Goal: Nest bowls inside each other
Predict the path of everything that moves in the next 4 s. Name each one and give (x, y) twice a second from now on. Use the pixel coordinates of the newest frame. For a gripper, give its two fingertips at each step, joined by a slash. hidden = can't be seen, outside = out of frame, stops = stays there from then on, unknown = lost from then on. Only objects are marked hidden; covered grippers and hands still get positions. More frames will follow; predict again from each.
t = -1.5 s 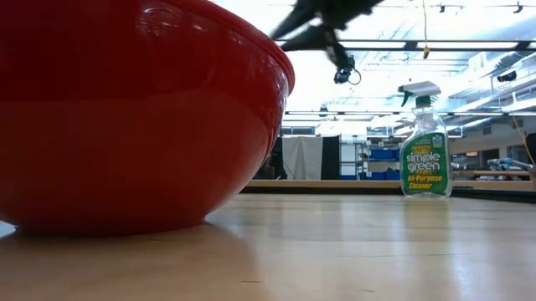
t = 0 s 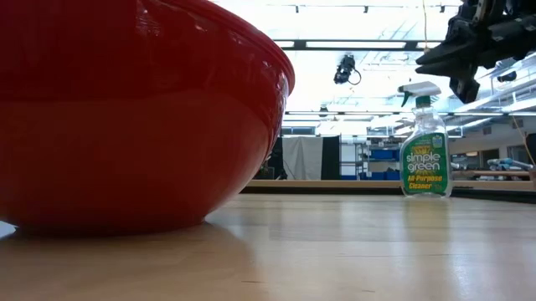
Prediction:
robot's left gripper: (121, 61)/(124, 40) (119, 70)/(123, 52) (135, 57)/(128, 33) (139, 72)/(132, 49) stops
robot's right gripper: (414, 66)/(414, 73) (404, 88)/(404, 90) (404, 116)/(404, 117) (404, 130)/(404, 131) stops

